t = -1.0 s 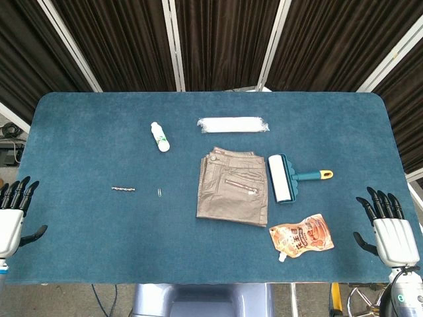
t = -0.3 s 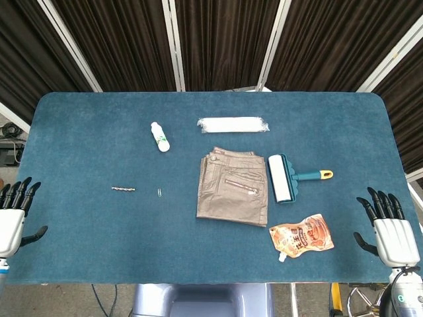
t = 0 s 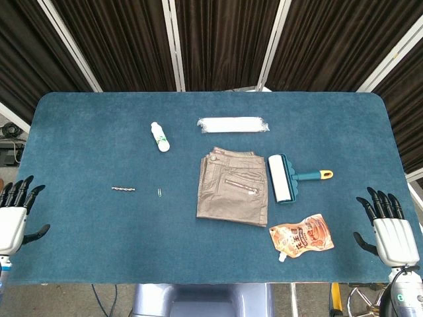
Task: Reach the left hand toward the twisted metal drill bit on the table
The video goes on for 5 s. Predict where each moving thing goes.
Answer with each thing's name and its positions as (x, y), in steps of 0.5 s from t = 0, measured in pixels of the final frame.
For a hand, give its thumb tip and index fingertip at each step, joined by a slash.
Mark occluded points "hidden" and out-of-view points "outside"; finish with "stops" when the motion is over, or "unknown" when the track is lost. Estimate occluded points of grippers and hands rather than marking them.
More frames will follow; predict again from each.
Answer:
twisted metal drill bit: (124, 189) (124, 189) (124, 189) (124, 189) (124, 189) (124, 189) (124, 189) hidden hidden (139, 185) (153, 188)
left robot hand: (50, 225)/(44, 186) (80, 209)/(79, 185) (117, 195)/(118, 181) (130, 194)/(131, 184) (128, 193)/(129, 185) (132, 192)/(132, 186) (133, 191)/(134, 186) (135, 191)/(135, 186) (137, 190)/(137, 186) (147, 188)/(146, 183) (157, 189)/(155, 185)

